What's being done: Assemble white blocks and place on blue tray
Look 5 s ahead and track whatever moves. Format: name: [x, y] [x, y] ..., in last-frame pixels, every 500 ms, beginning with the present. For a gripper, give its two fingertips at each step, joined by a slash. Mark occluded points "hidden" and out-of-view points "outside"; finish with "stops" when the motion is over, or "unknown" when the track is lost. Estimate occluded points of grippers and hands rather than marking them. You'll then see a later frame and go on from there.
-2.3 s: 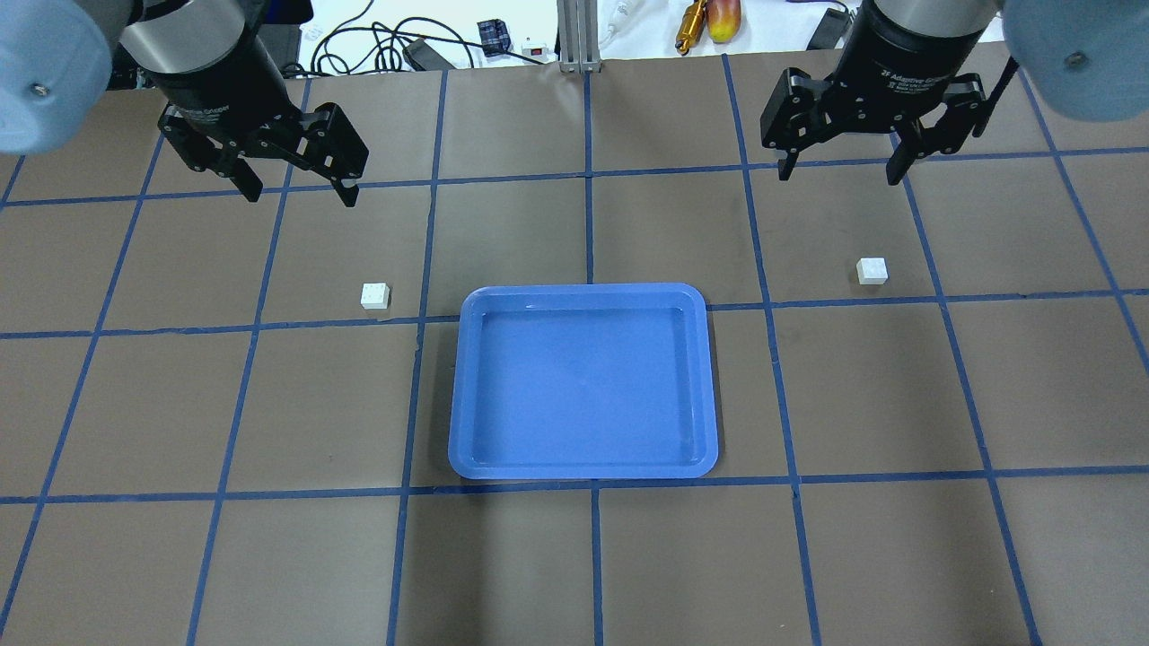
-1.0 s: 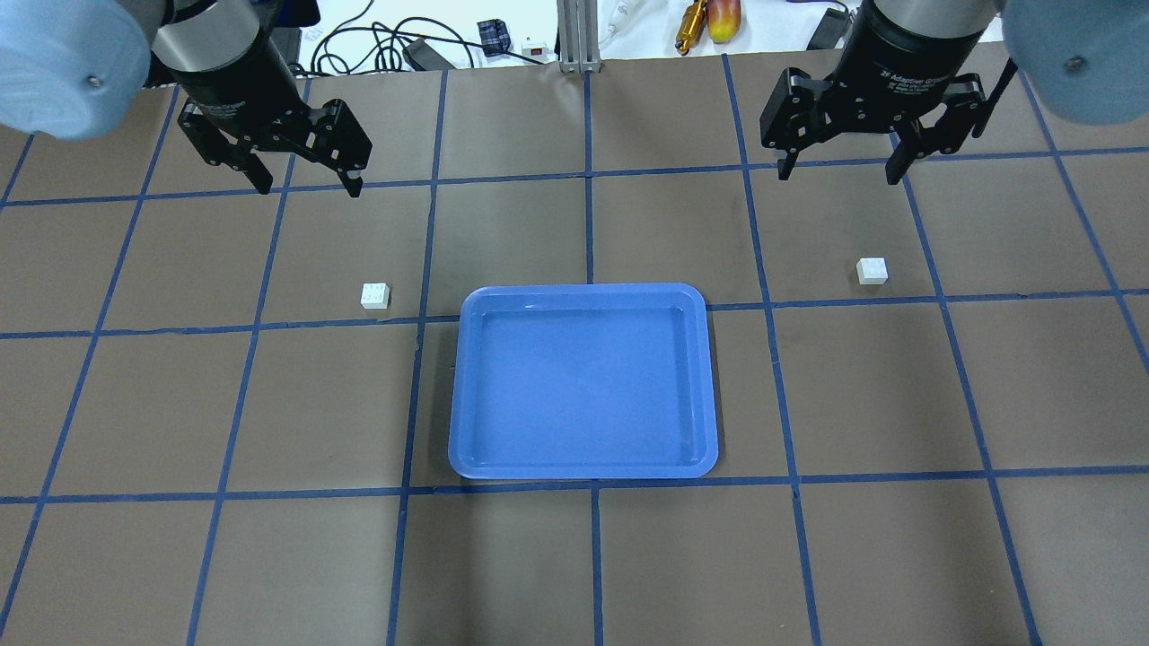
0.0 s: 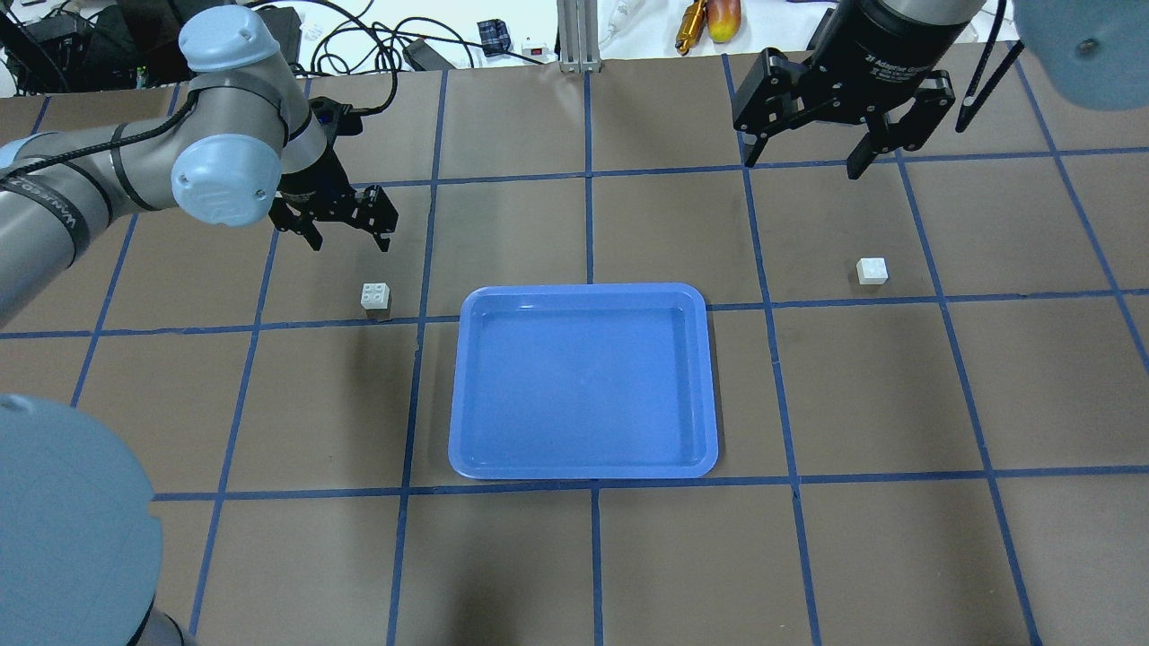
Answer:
white block: [375, 296] [375, 296] [375, 296] [372, 288] [413, 281] [488, 290] [556, 329] [588, 353] [593, 370] stops
robot's left gripper: [322, 247]/[384, 247] [338, 280]/[397, 280] [351, 298]/[396, 297] [363, 296]/[386, 296] [389, 276]/[412, 276] [483, 297]/[508, 295] [550, 340]/[575, 336] [579, 359]/[604, 354] [582, 377]/[607, 373] [569, 379]/[622, 368] [529, 328]/[595, 316]
robot's right gripper: [751, 162]/[846, 173] [811, 196]/[886, 181] [886, 236]/[931, 204] [924, 248]/[941, 201] [933, 280]/[937, 227] [895, 296]/[893, 241] [888, 296]/[885, 242] [882, 300]/[880, 249] [877, 300]/[875, 252] [873, 290]/[871, 264] [870, 274]/[868, 252]

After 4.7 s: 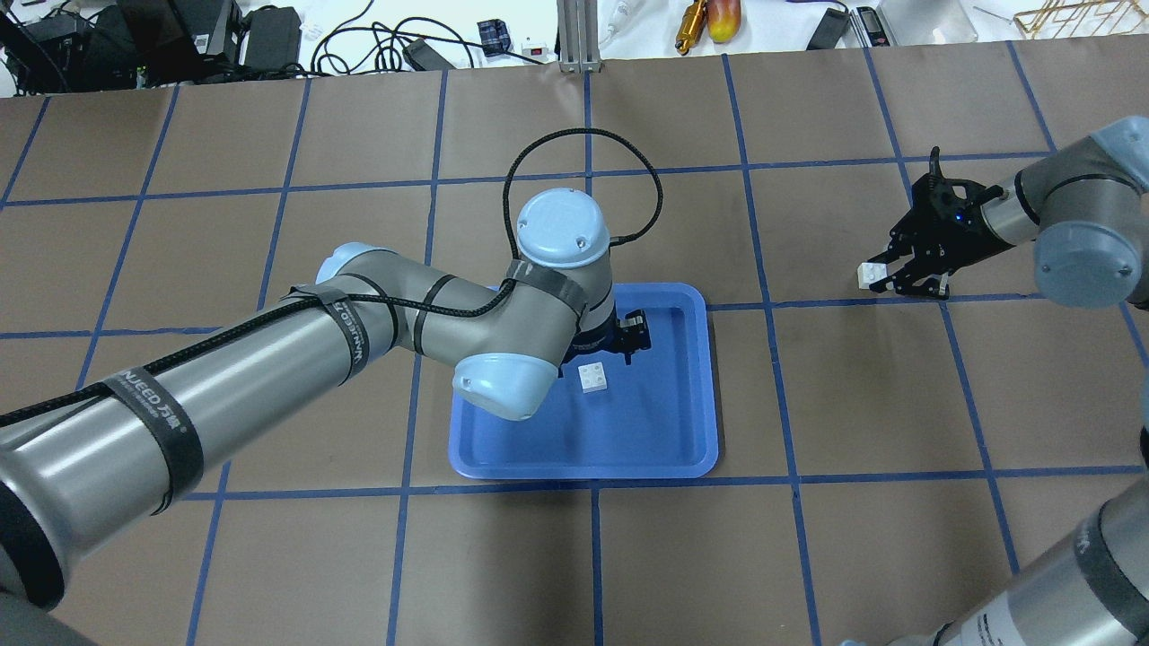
white block: [873, 275] [850, 258] [756, 265] [673, 288] [636, 316] [628, 344] [621, 358] [616, 364] stops
robot's left gripper: [566, 370]/[622, 359] [488, 304]/[554, 294] [356, 237]/[427, 235] [296, 188]/[377, 187] [288, 186]/[372, 186] [278, 186]/[364, 187] [276, 187]/[363, 188] [275, 189]/[362, 190] [276, 200]/[362, 201] stops
robot's right gripper: [873, 288]/[872, 263] [856, 268]/[853, 245] [765, 273]/[761, 250] [673, 302]/[670, 278] [632, 328]/[629, 305] [630, 361]/[628, 338] [624, 372]/[622, 349] [618, 374]/[615, 351] [618, 384]/[615, 361] stops

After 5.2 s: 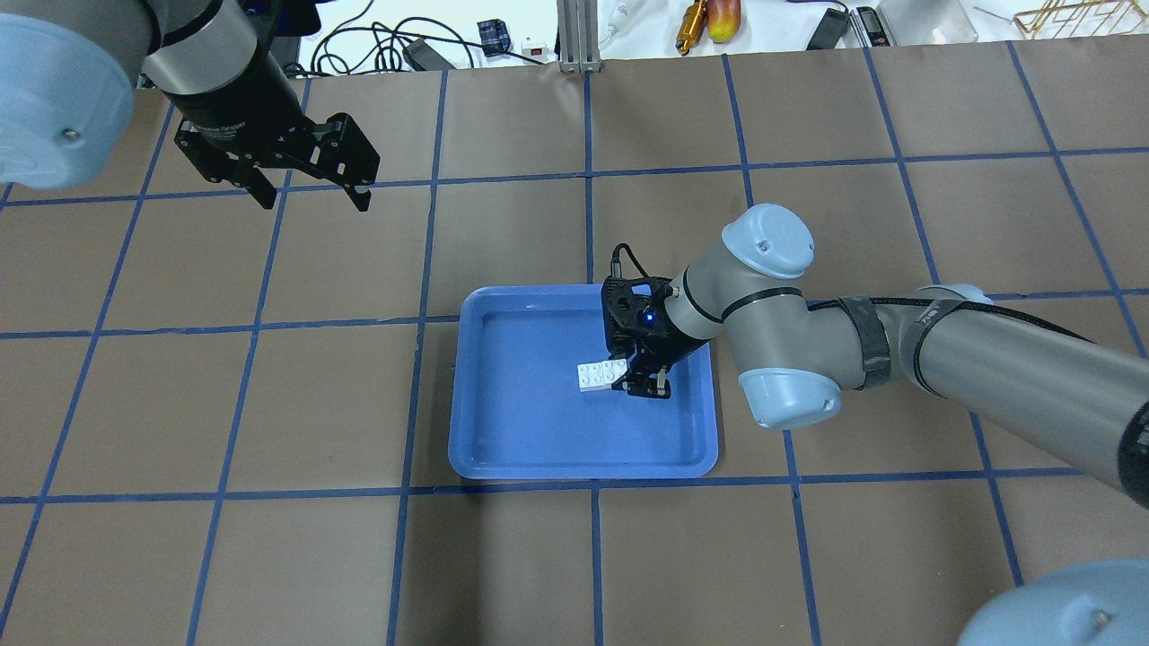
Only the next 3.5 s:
robot's right gripper: [617, 385]/[614, 362] [616, 387]/[614, 362] [617, 393]/[614, 356] [620, 360]/[622, 320] [620, 324]/[633, 278] [642, 261]/[667, 212] [696, 203]/[738, 157] [762, 181]/[835, 142]

